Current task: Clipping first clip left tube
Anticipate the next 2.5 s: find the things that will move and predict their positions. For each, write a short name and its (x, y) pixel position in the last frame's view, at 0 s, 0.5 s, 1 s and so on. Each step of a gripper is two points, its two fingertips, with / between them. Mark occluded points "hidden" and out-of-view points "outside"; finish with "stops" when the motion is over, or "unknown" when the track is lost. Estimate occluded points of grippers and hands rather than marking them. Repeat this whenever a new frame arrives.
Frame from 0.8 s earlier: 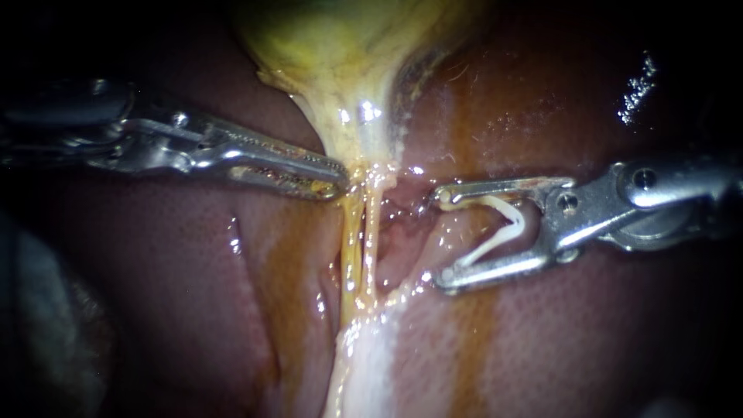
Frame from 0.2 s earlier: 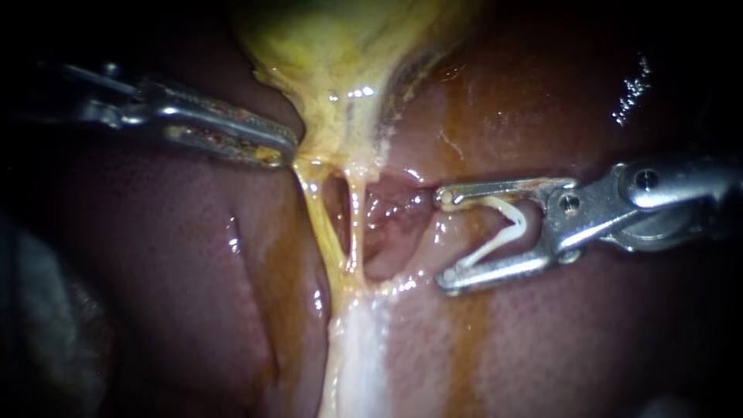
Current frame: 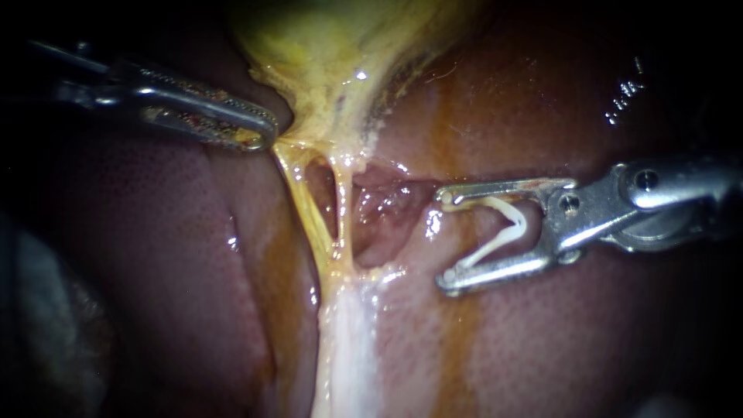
white surgical clip: (493, 231) (448, 228) (411, 241) (373, 254) (331, 288) (317, 305)
yellow tubular duct: (309, 215) (309, 219) (312, 223) (315, 227) (308, 229) (301, 235)
left gripper: (277, 127)/(271, 143) (280, 131)/(272, 147) (282, 135)/(274, 151) (285, 139)/(277, 155) stops
right gripper: (438, 196)/(439, 284) (394, 192)/(388, 279) (363, 208)/(353, 290) (333, 225)/(318, 302) (284, 259)/(278, 334) (264, 278)/(261, 355)

